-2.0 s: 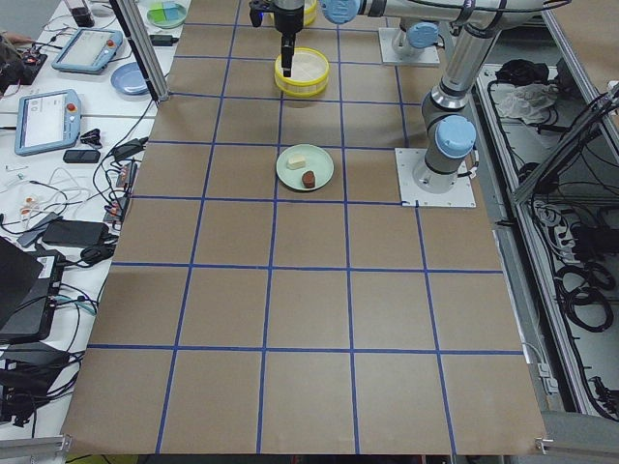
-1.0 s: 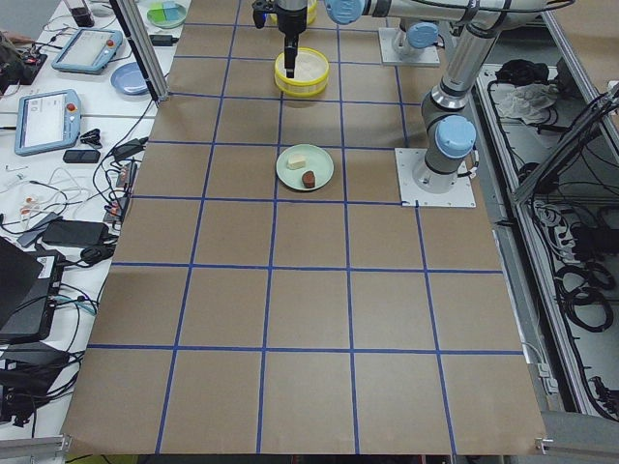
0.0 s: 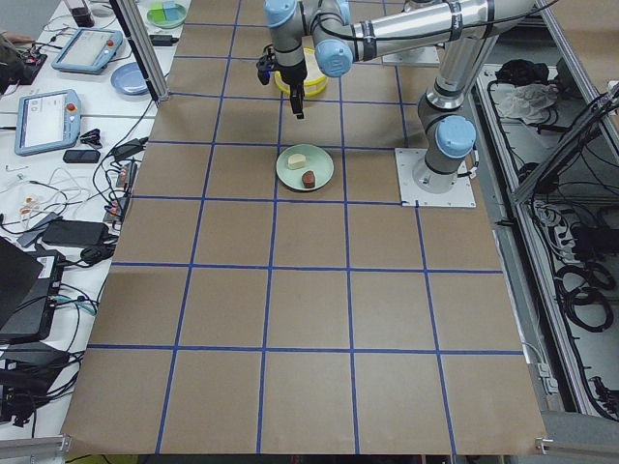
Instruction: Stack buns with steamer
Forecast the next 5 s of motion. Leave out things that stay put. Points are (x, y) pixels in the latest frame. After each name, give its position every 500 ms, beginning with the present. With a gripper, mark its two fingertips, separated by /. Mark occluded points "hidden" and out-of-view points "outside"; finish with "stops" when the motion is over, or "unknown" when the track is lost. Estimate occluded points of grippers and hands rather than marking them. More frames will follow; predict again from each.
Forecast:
pale yellow bun: (296, 161) (296, 161) (296, 161) (296, 161) (291, 140) (286, 116) (289, 99) (296, 86) (302, 75) (302, 75) hidden
yellow steamer tier: (292, 9) (292, 9) (292, 9) (292, 9) (292, 9) (292, 9) (293, 8) (294, 7) (295, 8) (293, 17) (299, 46)
left gripper: (300, 119)/(299, 111) (299, 144)/(294, 139) (295, 160)/(289, 154) (296, 164)/(292, 158) (292, 141)/(288, 136) (288, 115)/(284, 110) (290, 98)/(287, 93) (297, 85)/(293, 80) (301, 74)/(298, 69) (296, 78)/(294, 71) (283, 99)/(282, 91)

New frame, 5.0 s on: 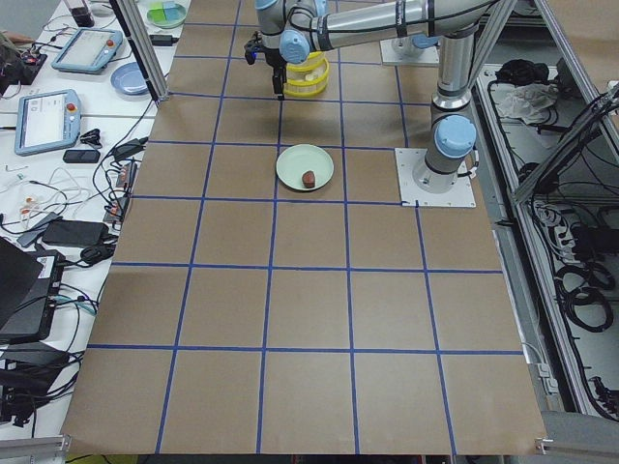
brown bun: (309, 179) (309, 179) (309, 179) (309, 179) (309, 179) (302, 158) (294, 132) (285, 105) hidden hidden hidden
left gripper: (281, 101)/(280, 93) (288, 129)/(287, 121) (294, 157)/(294, 149) (300, 180)/(300, 172) (305, 183)/(305, 175) (299, 162)/(300, 155) (290, 135)/(292, 128) (281, 108)/(284, 102) (290, 82)/(293, 75) (299, 56)/(300, 50) (290, 67)/(291, 61)

